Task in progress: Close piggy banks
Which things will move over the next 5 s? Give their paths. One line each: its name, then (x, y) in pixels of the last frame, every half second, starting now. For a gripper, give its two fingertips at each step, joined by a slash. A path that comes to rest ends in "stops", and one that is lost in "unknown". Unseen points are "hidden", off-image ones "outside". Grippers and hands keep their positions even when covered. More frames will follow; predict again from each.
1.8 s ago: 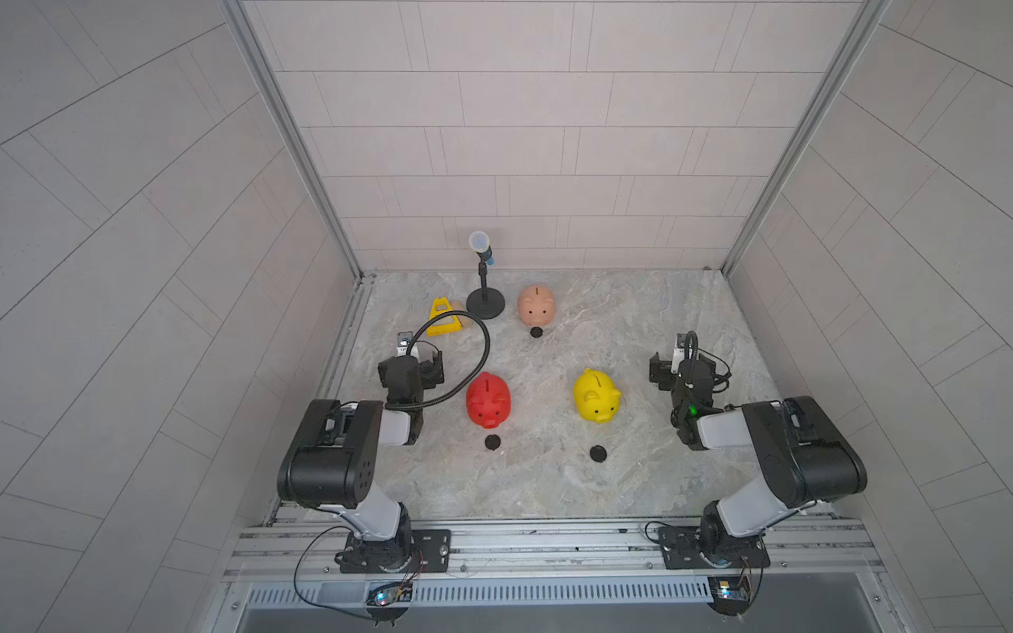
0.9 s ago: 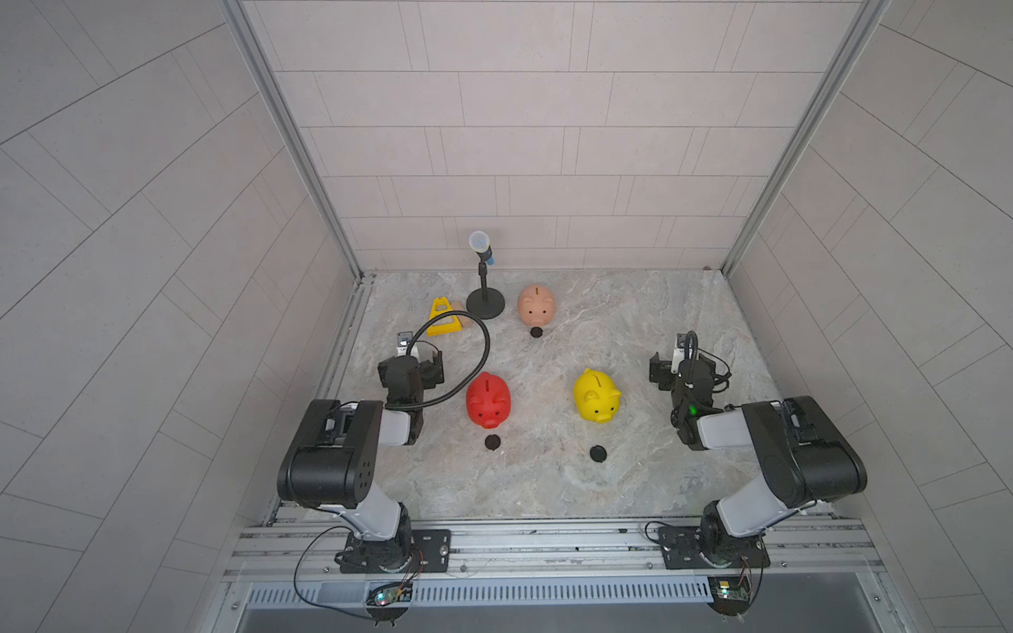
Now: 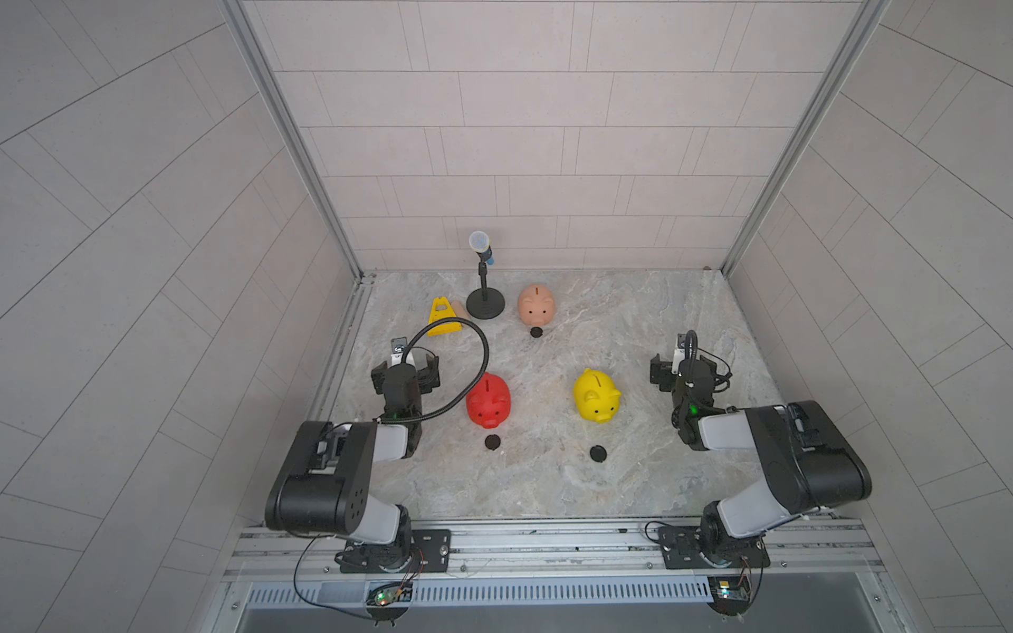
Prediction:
left gripper: (377, 366)/(434, 356) (388, 355)/(426, 338) (411, 350)/(441, 336) (442, 371)/(467, 373) (463, 389)/(478, 403) (470, 391)/(481, 406) (471, 388)/(484, 403) (472, 388)/(484, 402) (472, 388)/(484, 402) (469, 388)/(481, 400) (461, 385)/(473, 397)
right gripper: (655, 356)/(712, 364) (671, 332)/(715, 344) (632, 340)/(664, 343) (561, 359)/(583, 351) (521, 375)/(539, 363) (513, 386)/(530, 373) (513, 390)/(529, 379) stops

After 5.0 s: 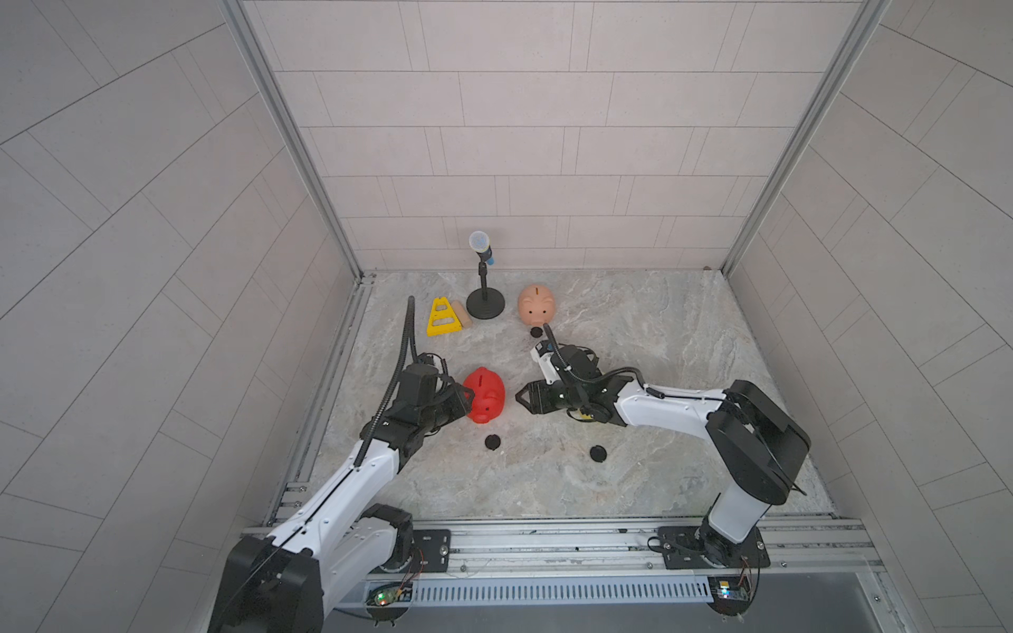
left gripper: (461, 385)/(473, 397) (455, 383)/(467, 396) (450, 382)/(460, 395) (445, 384)/(455, 396) (443, 389)/(453, 401) (441, 395)/(451, 406) stops
right gripper: (514, 397)/(529, 385) (514, 398)/(529, 385) (514, 398)/(529, 386) (514, 399)/(528, 386) (514, 400)/(528, 387) (513, 400)/(527, 388) (511, 400)/(526, 388) (507, 407)/(520, 393) (503, 411)/(516, 397) (500, 400)/(513, 388) (490, 415)/(504, 400)

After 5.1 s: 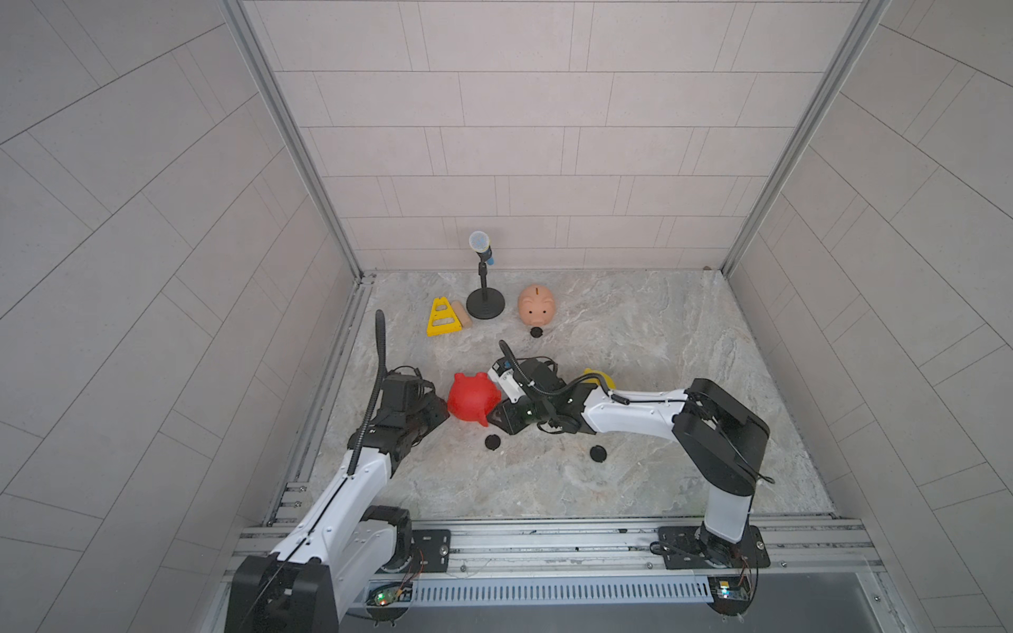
right gripper: (488, 418)/(502, 402) (481, 430)/(495, 415) (494, 378)/(510, 369) (483, 380)/(499, 367) (478, 375)/(495, 364) (486, 380)/(500, 368) (492, 381)/(506, 369) (491, 388)/(505, 374) stops

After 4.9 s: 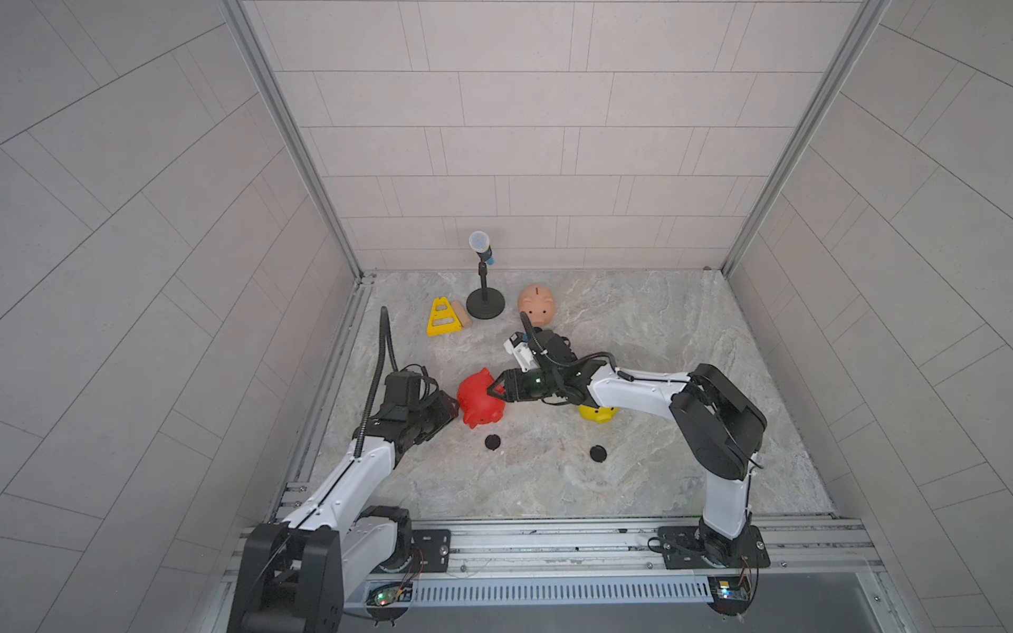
right gripper: (486, 391)/(500, 375) (486, 391)/(500, 375) (485, 391)/(499, 375) (483, 391)/(497, 375) (483, 391)/(497, 375) (478, 391)/(494, 373) (473, 392)/(489, 375) (467, 396)/(483, 378) (464, 402)/(475, 383) (479, 396)/(491, 381) (496, 387)/(512, 375)

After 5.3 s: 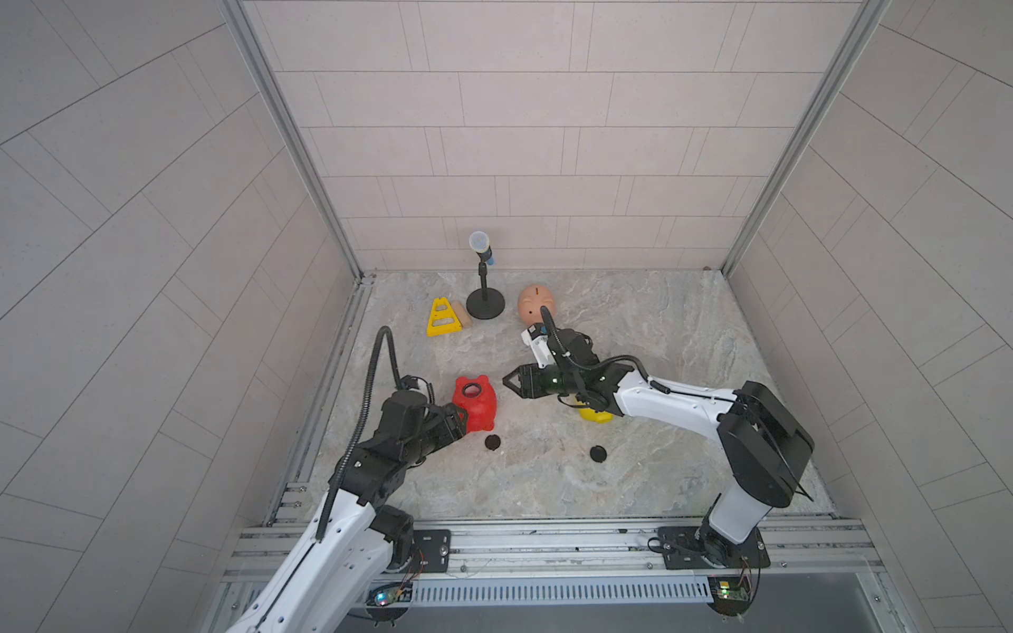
left gripper: (456, 405)/(467, 419) (473, 414)/(481, 433) (473, 407)/(481, 427) (469, 396)/(477, 417) (464, 388)/(472, 408) (456, 388)/(467, 406) (453, 388)/(464, 405) (453, 388)/(464, 406) (452, 387)/(463, 405) (450, 386)/(461, 402) (446, 385)/(457, 398)
right gripper: (502, 380)/(518, 369) (503, 380)/(518, 369) (502, 381)/(517, 370) (501, 383)/(515, 371) (499, 385)/(512, 372) (491, 386)/(501, 372) (487, 381)/(496, 368) (486, 378)/(495, 366) (486, 382)/(495, 369) (486, 388)/(495, 374) (486, 399)/(494, 384)

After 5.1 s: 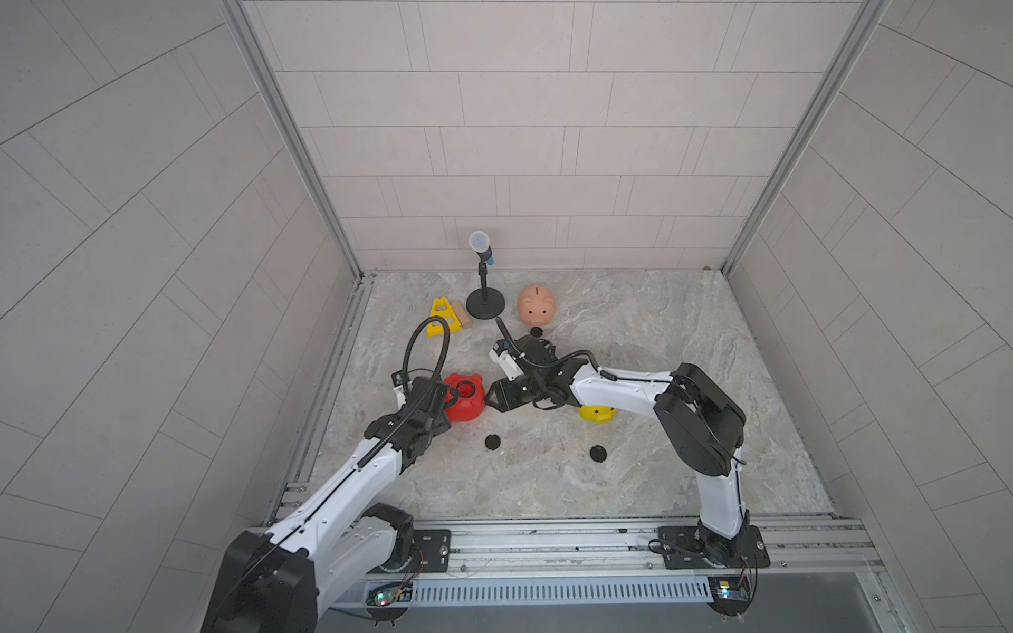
red piggy bank: (462, 397) (462, 397) (462, 397) (462, 397) (463, 399) (464, 403) (465, 407) (470, 404) (476, 400) (480, 397) (486, 400)
left gripper: (445, 385)/(456, 397) (442, 384)/(453, 395) (439, 383)/(450, 394) (438, 383)/(449, 394) (440, 383)/(449, 398) (444, 384)/(448, 407) (448, 385)/(446, 416) (453, 379)/(450, 414) (457, 377)/(454, 411) (461, 373)/(459, 407) (464, 372)/(462, 404)
right gripper: (486, 402)/(494, 386) (488, 389)/(495, 374) (481, 374)/(487, 360) (469, 364)/(473, 349) (469, 370)/(474, 354) (475, 379)/(478, 364) (481, 389)/(483, 373) (491, 393)/(490, 377) (499, 394)/(497, 377) (505, 392)/(502, 373) (511, 396)/(508, 377)

